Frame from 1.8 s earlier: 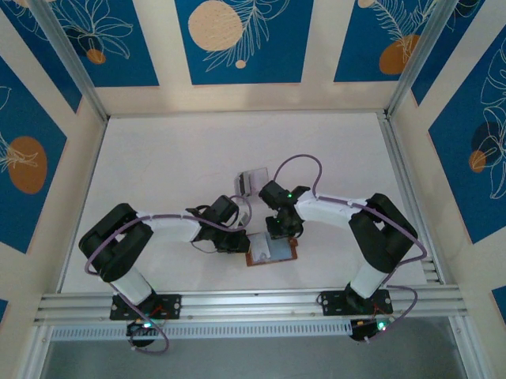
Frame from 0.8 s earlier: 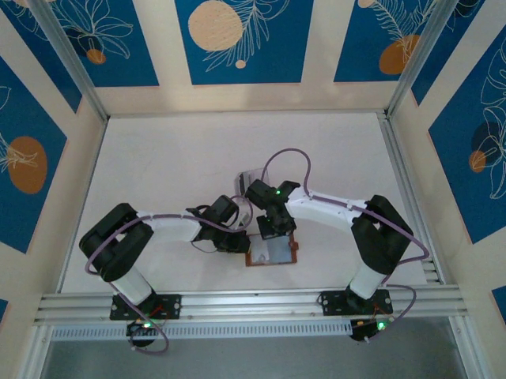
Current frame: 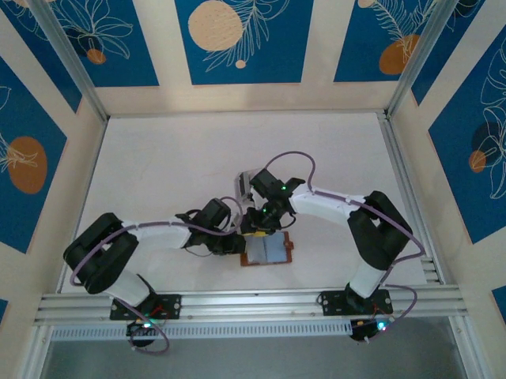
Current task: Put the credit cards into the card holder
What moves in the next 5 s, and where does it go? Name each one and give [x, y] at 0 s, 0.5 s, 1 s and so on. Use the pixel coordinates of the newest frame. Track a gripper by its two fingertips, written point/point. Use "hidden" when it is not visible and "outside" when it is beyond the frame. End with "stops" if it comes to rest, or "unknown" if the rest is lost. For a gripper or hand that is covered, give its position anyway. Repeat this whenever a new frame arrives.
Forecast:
robot's left gripper: [239, 250]/[245, 250] [232, 247]/[238, 246] [234, 243]/[239, 242] [241, 241]/[246, 240] [246, 247]/[250, 246] [248, 247]/[252, 246] [250, 247]/[254, 246] [251, 247]/[254, 246] [252, 246]/[255, 244] [251, 245]/[254, 243] [238, 234]/[243, 232]
robot's right gripper: [244, 234]/[254, 234] [261, 232]/[272, 233] [274, 247]/[285, 248] [277, 253]/[289, 254] [274, 252]/[286, 253] [261, 247]/[272, 249] [254, 246]/[266, 249] [254, 249]/[268, 252] [260, 265]/[276, 267] [258, 256]/[275, 257] [245, 254]/[262, 254]

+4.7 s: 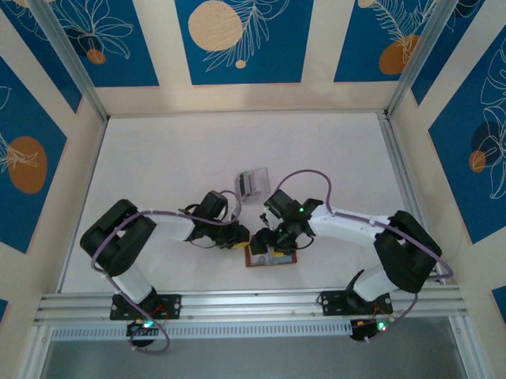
robot's left gripper: [247, 243]/[251, 241] [238, 235]/[243, 232] [234, 234]/[239, 231] [235, 233]/[239, 231] [234, 224]/[238, 222] [236, 190]/[239, 188] stops
robot's right gripper: [254, 254]/[271, 254] [242, 253]/[258, 251] [236, 253]/[252, 251] [240, 246]/[257, 243] [252, 213]/[266, 212] [252, 178]/[264, 178] [249, 180]/[262, 179] [244, 178]/[254, 178] stops

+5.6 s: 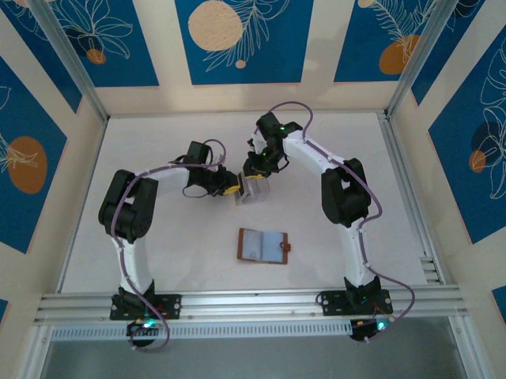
pale pink credit card: [247, 183] [257, 187] [267, 191] [277, 194] [274, 236] [267, 248] [264, 248] [261, 248] [258, 248] [255, 247] [251, 247]
robot's left gripper: [237, 188]/[240, 186] [237, 188]/[240, 186] [227, 187]/[231, 185] [252, 226]/[256, 226] [248, 241]/[252, 241] [244, 244]/[249, 244] stops
robot's right gripper: [245, 177]/[251, 178] [253, 175]/[254, 175] [263, 169]/[264, 169] [278, 191]/[279, 191] [277, 231]/[277, 232] [270, 243]/[270, 243] [268, 248]/[269, 248] [265, 245]/[266, 245] [262, 240]/[262, 240] [260, 241]/[260, 241] [256, 243]/[257, 243]

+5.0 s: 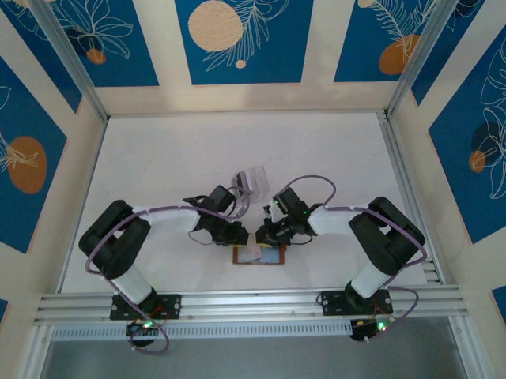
brown card holder with blue sleeves: [259, 249] [263, 249] [267, 250] [270, 250] [270, 251] [270, 252] [270, 254] stops
pale pink credit card: [251, 247] [256, 248] [260, 249] [264, 250] [261, 250] [259, 251] [259, 253] stops
robot's right gripper: [256, 243]/[257, 243] [255, 242]/[262, 244] [258, 245]/[269, 245] [260, 246]/[272, 246] [261, 246]/[270, 246] [259, 247]/[267, 247] [261, 247]/[274, 248] [262, 253]/[270, 253] [257, 257]/[265, 257] [263, 260]/[271, 259] [259, 258]/[266, 258]

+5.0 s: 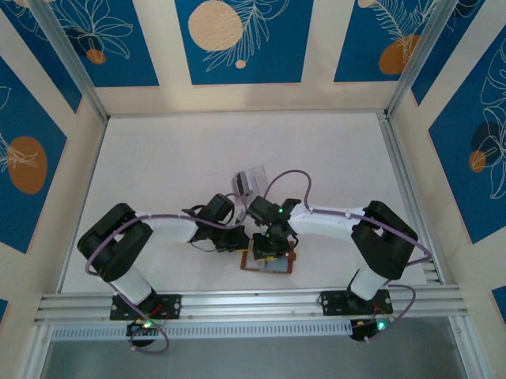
robot's left gripper: [249, 249]/[250, 249] [243, 247]/[243, 247] [243, 247]/[244, 247] [243, 247]/[244, 247] [244, 247]/[245, 247] [245, 247]/[246, 247] [241, 247]/[244, 246] [237, 242]/[240, 240] [237, 241]/[240, 240] [239, 248]/[242, 246] [239, 248]/[242, 246]
robot's right gripper: [259, 258]/[266, 257] [253, 244]/[265, 243] [265, 237]/[274, 234] [267, 241]/[277, 238] [269, 240]/[270, 240] [254, 241]/[258, 240] [244, 244]/[255, 243] [253, 233]/[263, 233] [272, 251]/[284, 251] [274, 254]/[287, 254] [275, 258]/[287, 257]

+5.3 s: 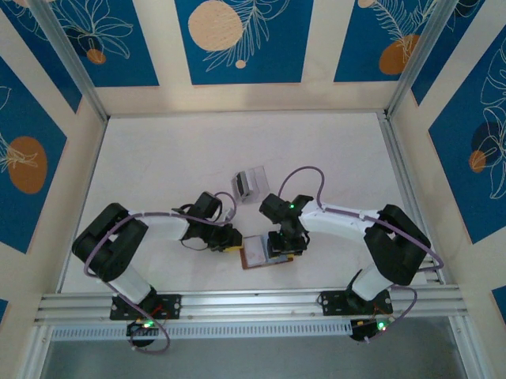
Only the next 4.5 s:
robot's left gripper: [240, 247]/[243, 246] [240, 247]/[244, 246] [240, 247]/[244, 246] [240, 247]/[244, 246] [241, 246]/[245, 244] [235, 238]/[238, 236] [230, 231]/[233, 229] [229, 210]/[232, 207] [235, 188]/[238, 186] [236, 193]/[238, 190]
robot's right gripper: [275, 256]/[288, 255] [275, 256]/[287, 255] [271, 256]/[284, 254] [262, 251]/[274, 250] [248, 249]/[260, 248] [240, 250]/[253, 249] [238, 243]/[252, 242] [245, 202]/[256, 201] [246, 178]/[255, 178] [242, 182]/[252, 182]

